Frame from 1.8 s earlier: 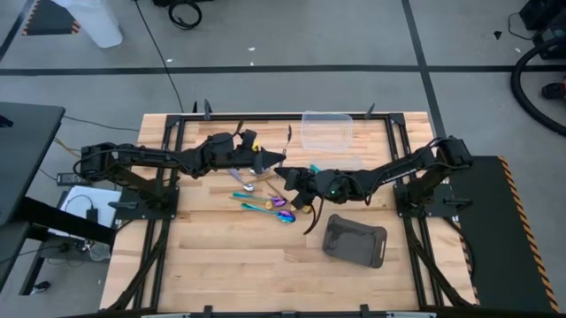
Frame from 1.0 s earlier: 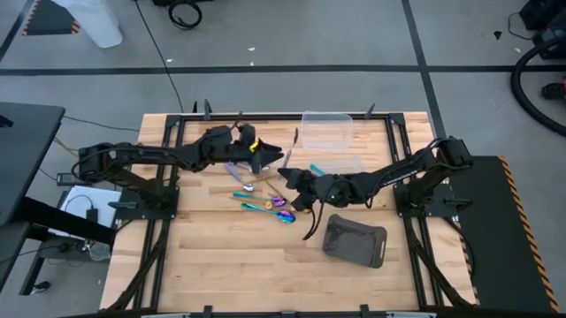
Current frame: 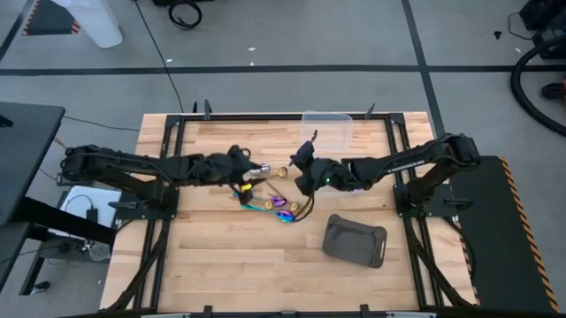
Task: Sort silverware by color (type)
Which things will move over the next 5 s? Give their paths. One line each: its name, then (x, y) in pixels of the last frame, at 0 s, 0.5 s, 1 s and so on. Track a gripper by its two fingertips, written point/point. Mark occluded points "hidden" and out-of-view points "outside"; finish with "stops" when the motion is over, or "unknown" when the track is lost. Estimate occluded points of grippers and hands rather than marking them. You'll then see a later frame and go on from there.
silver spoon with lavender handle: (308, 148) hidden hidden hidden hidden hidden hidden hidden hidden (335, 136) (335, 136)
silver spoon with lavender handle: hidden hidden hidden hidden (241, 179) (241, 179) (241, 179) (241, 179) hidden (244, 185) (258, 185)
robot's left gripper: (262, 167)/(266, 179) (261, 185)/(265, 196) (263, 187)/(266, 199) (265, 198)/(266, 210) (260, 202)/(260, 214) (250, 171)/(253, 182) (241, 163)/(242, 173) (239, 171)/(238, 180) (236, 176)/(235, 183) (237, 187)/(238, 190) (256, 190)/(256, 193)
robot's right gripper: (293, 159)/(291, 156) (305, 147)/(304, 143) (309, 140)/(308, 136) (318, 138)/(317, 134) (325, 141)/(324, 137) (324, 140)/(323, 132) (321, 133)/(324, 125) (318, 129)/(321, 120) (309, 148)/(311, 140) (301, 173)/(301, 164) (297, 181)/(298, 172)

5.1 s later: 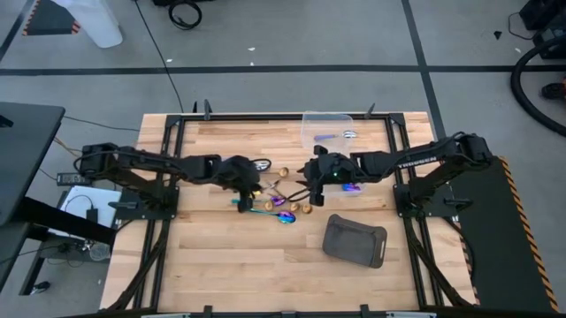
silver spoon with lavender handle: (262, 185) (274, 180) (277, 178) (278, 178) (277, 176) (276, 176) (272, 175) (266, 172) (278, 160) (289, 149) (301, 137)
robot's left gripper: (263, 189)/(263, 192) (282, 181)/(282, 184) (288, 176)/(288, 179) (288, 177)/(288, 181) (285, 177)/(285, 180) (284, 177)/(284, 180) (275, 178)/(276, 181) (270, 175)/(271, 178) (271, 172)/(272, 175) (285, 159)/(286, 162) (299, 132)/(299, 136)
robot's right gripper: (296, 182)/(297, 172) (295, 187)/(297, 178) (289, 191)/(291, 180) (290, 189)/(292, 176) (297, 183)/(298, 171) (299, 184)/(300, 172) (303, 191)/(305, 178) (304, 183)/(306, 170) (304, 175)/(306, 163) (315, 169)/(319, 157) (325, 173)/(330, 162)

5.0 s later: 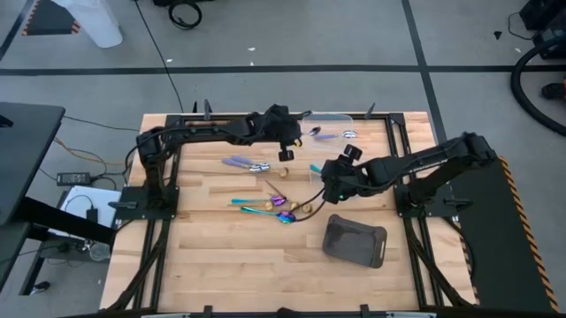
silver spoon with lavender handle: (301, 137) (304, 145) (309, 149) (308, 151) (308, 152) (310, 151) (311, 149) (313, 145) (316, 138) (319, 132) (320, 132)
robot's left gripper: (299, 132)/(299, 136) (303, 143)/(303, 147) (309, 148)/(310, 151) (306, 150)/(306, 153) (307, 154)/(307, 157) (305, 151)/(307, 162) (285, 158)/(288, 168) (272, 185)/(274, 195) (272, 190)/(274, 201) (279, 194)/(280, 206) (278, 217)/(278, 228)
robot's right gripper: (325, 173)/(330, 162) (323, 164)/(324, 154) (319, 157)/(318, 149) (325, 152)/(322, 145) (323, 152)/(322, 150) (322, 157)/(322, 156) (327, 162)/(327, 161) (332, 145)/(332, 144) (338, 137)/(338, 136) stops

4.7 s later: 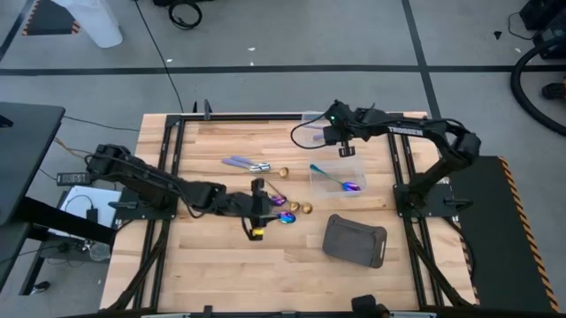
silver spoon with lavender handle: (320, 129) (321, 134) (321, 139) stops
iridescent spoon with blue-purple bowl: (269, 213) (269, 213) (269, 213) (269, 215) (269, 216) (269, 216) (268, 214) (271, 214) (281, 205) (294, 192) (307, 177)
robot's left gripper: (281, 206)/(281, 217) (278, 216)/(277, 227) (265, 197)/(266, 207) (262, 203)/(262, 212) (263, 204)/(263, 214) (262, 211)/(262, 220) (258, 214)/(258, 216) (261, 215)/(261, 217) (274, 207)/(274, 209) (288, 188)/(288, 189) (303, 171)/(303, 173)
robot's right gripper: (336, 133)/(336, 132) (337, 136)/(337, 133) (329, 130)/(330, 124) (313, 148)/(315, 141) (308, 165)/(310, 159) (305, 181)/(307, 174) (307, 202)/(308, 195) (312, 209)/(314, 202) (315, 208)/(316, 201) (314, 208)/(316, 201) (310, 198)/(312, 191)

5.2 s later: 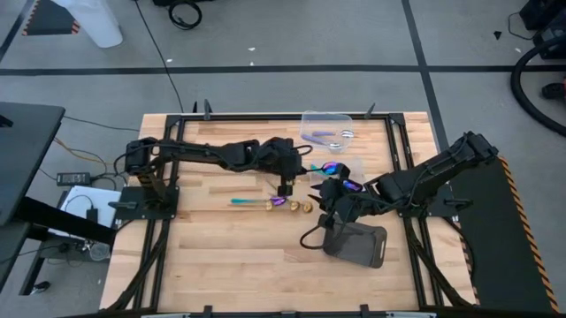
iridescent spoon with blue-purple bowl: (312, 170) (314, 172) (316, 174) (319, 178) (323, 181) (329, 185) (338, 177) stops
robot's left gripper: (305, 170)/(305, 172) (304, 173)/(304, 175) (304, 177)/(305, 179) (307, 181)/(307, 183) (309, 179)/(309, 182) (295, 180)/(296, 189) (276, 188)/(277, 196) (266, 188)/(267, 197) (259, 191)/(260, 199) (258, 191)/(259, 199) (252, 189)/(253, 197)
robot's right gripper: (309, 195)/(311, 188) (321, 190)/(323, 182) (317, 182)/(316, 177) (316, 180)/(315, 175) (315, 179)/(315, 178) (326, 183)/(326, 182) (335, 174)/(335, 174) (338, 171)/(338, 170) (339, 170)/(339, 170) (339, 175)/(340, 171) (330, 173)/(331, 169)

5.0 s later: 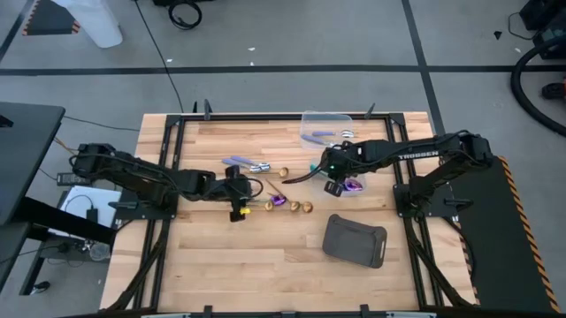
silver spoon with lavender handle: (250, 163) (250, 163) (250, 163) (250, 163) (250, 163) (249, 157) (249, 157) (247, 160) (253, 161) (261, 170) (267, 181)
robot's left gripper: (252, 189)/(253, 197) (245, 168)/(246, 176) (244, 156)/(245, 163) (236, 153)/(239, 160) (234, 161)/(237, 166) (237, 158)/(239, 165) (236, 162)/(238, 167) (236, 163)/(237, 166) (242, 163)/(243, 166) (251, 174)/(252, 176) (256, 187)/(257, 190)
robot's right gripper: (330, 173)/(331, 169) (313, 182)/(315, 178) (303, 187)/(304, 183) (297, 189)/(298, 184) (297, 189)/(297, 184) (297, 189)/(297, 184) (296, 191)/(297, 186) (296, 191)/(297, 186) (299, 180)/(300, 175) (290, 184)/(290, 178) (284, 185)/(283, 179)

